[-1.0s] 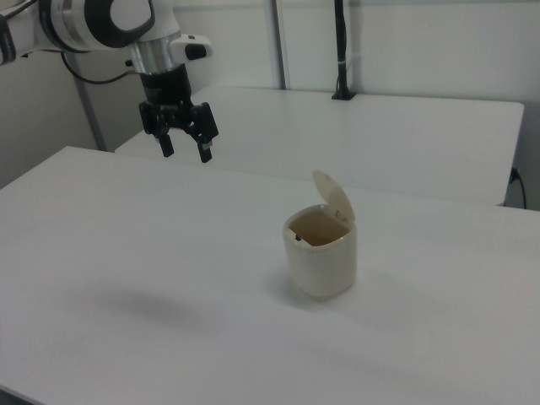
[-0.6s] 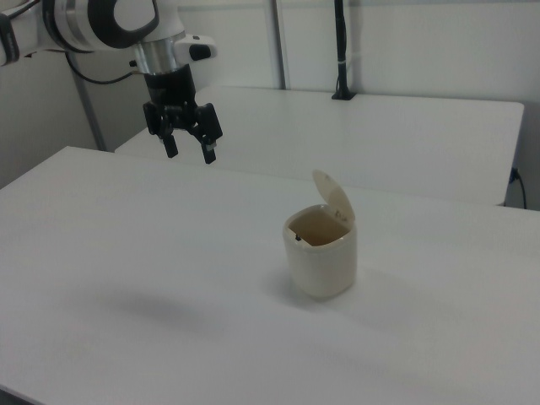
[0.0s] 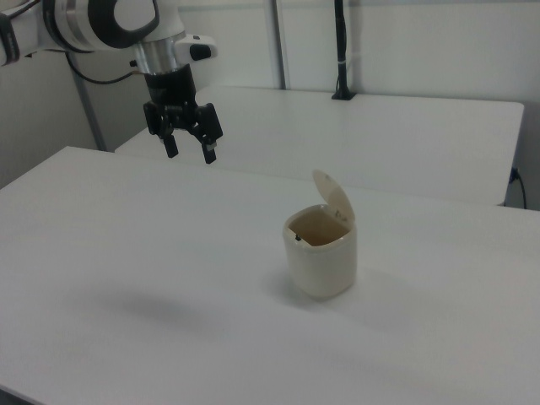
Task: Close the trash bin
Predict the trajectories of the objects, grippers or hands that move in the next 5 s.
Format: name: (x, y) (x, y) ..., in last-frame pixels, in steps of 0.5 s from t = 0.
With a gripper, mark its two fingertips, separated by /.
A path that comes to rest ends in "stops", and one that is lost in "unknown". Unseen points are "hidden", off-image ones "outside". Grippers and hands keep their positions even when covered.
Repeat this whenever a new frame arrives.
gripper: (211, 161)/(176, 156) (211, 162)/(178, 158) (207, 165)/(184, 162) (198, 166)/(194, 166) (198, 166)/(194, 166) (205, 172)/(201, 172) (221, 182)/(217, 181) (231, 189)/(227, 188) (233, 196)/(229, 196) (244, 197)/(240, 197) (286, 172)/(282, 172)

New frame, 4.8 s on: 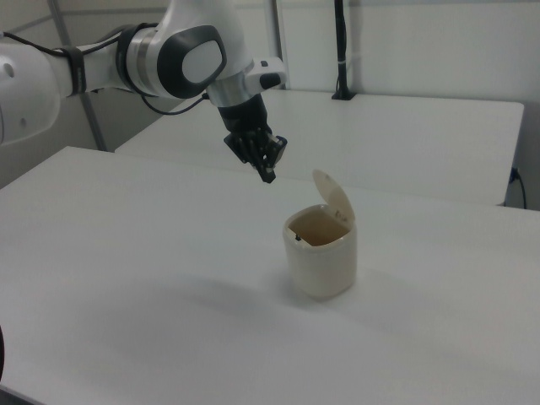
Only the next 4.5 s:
cream trash bin lid: (334, 198) (332, 201) (329, 203) (326, 205) (320, 223) stops
gripper: (272, 180)/(268, 180) (322, 147)/(319, 147) (345, 162)/(341, 161) (329, 195)/(324, 194) (316, 222)/(311, 221) (314, 228)/(309, 227) (267, 192)/(262, 191) (211, 174)/(206, 173) (195, 173)/(181, 171) (206, 170)/(172, 166)

